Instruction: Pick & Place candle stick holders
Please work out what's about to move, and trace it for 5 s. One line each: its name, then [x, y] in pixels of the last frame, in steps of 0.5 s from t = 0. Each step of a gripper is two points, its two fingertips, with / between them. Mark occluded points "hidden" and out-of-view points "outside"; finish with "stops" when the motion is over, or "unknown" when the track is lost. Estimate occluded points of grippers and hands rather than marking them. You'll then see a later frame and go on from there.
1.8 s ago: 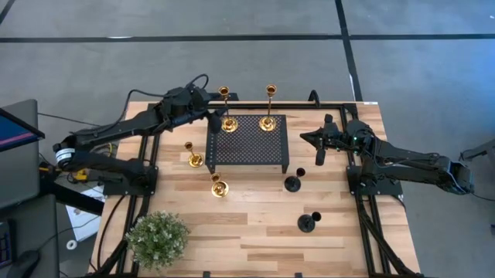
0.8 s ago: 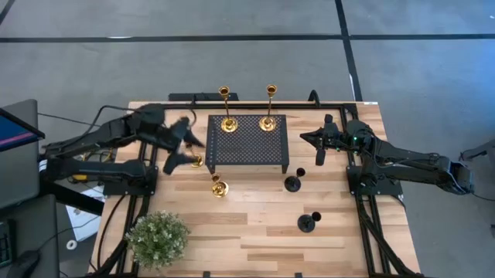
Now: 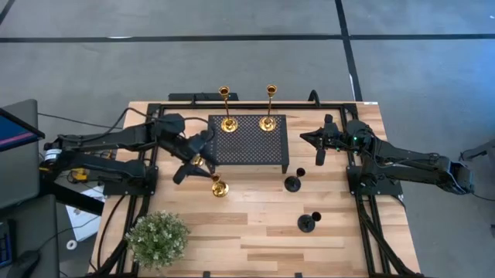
robot's left gripper: [217, 165]/[211, 176] [219, 163]/[213, 175] [221, 159]/[216, 170] [219, 167]/[218, 168] [220, 171]/[220, 171] [210, 172]/[210, 172] [205, 178]/[205, 178] stops
robot's right gripper: [299, 135]/[299, 135] [299, 135]/[299, 135] [299, 135]/[299, 135] [298, 142]/[298, 142] stops

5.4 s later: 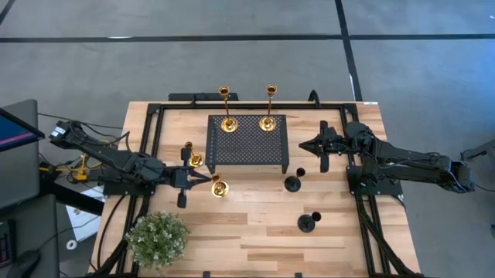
black candlestick holder: [295, 181] [295, 181] [295, 181] [295, 181] [295, 181] [294, 181] [294, 181] [294, 181] [288, 179] [282, 176] [272, 164]
robot's left gripper: [210, 179]/[210, 179] [209, 166]/[209, 167] stops
robot's right gripper: [298, 145]/[298, 145] [309, 139]/[309, 139] [310, 166]/[310, 166] [304, 174]/[304, 174] [305, 176]/[305, 175] [300, 181]/[300, 173] [295, 182]/[295, 175] [295, 178]/[295, 178] [293, 180]/[293, 180] [283, 171]/[283, 171] [269, 156]/[269, 156]

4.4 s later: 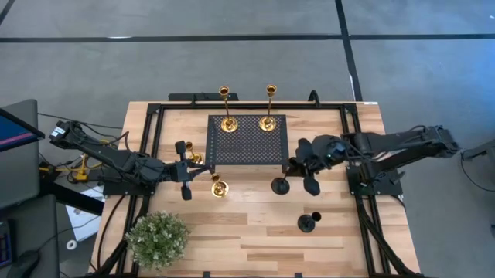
black candlestick holder: [284, 178] [274, 166] [265, 155] [259, 150] [253, 146] [252, 146] [260, 141] [271, 134] [276, 131] stops
robot's right gripper: [286, 174]/[286, 174] [271, 159]/[271, 159] [264, 150]/[264, 150] [261, 142]/[261, 142] [252, 143]/[252, 143] [253, 143]/[253, 143] [263, 140]/[263, 140] [273, 126]/[273, 126] stops

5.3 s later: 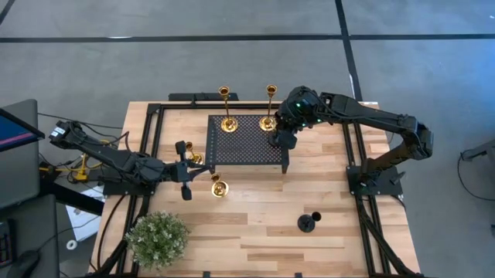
robot's right gripper: [277, 127]/[277, 127] [277, 128]/[277, 127] [276, 128]/[277, 126] [281, 132]/[282, 129] [299, 144]/[300, 141] [295, 153]/[295, 152] [308, 158]/[308, 158] [316, 159]/[316, 159] [314, 160]/[314, 160] [313, 178]/[313, 178] [318, 195]/[318, 195]

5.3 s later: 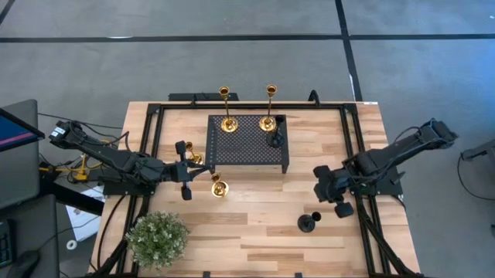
black candlestick holder: [309, 222] [309, 222] [309, 222] [309, 222] [309, 222] [309, 222] [309, 222] [309, 222] [309, 221] [305, 217] [298, 206]
robot's right gripper: [320, 201]/[320, 201] [318, 209]/[318, 209] [324, 208]/[324, 208] [329, 215]/[329, 215] [324, 216]/[324, 216] [314, 220]/[315, 215] [312, 223]/[313, 214] [311, 222]/[312, 215] [308, 222]/[309, 218] [305, 215]/[305, 215] [298, 205]/[298, 205]

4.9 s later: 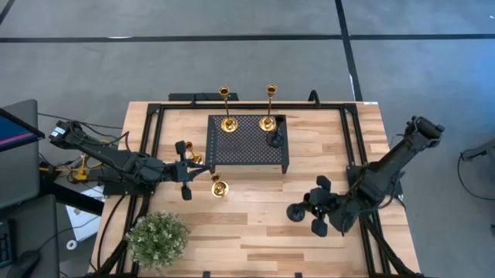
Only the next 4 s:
black candlestick holder: [299, 208] [293, 194] [285, 177] [274, 169] [268, 159] [263, 148] stops
robot's right gripper: [299, 206]/[299, 206] [293, 192]/[293, 191] [285, 175]/[285, 175] [273, 163]/[273, 163] [264, 152]/[264, 152] [258, 144]/[258, 144] [261, 154]/[261, 154] [263, 147]/[263, 147] [263, 146]/[263, 146]

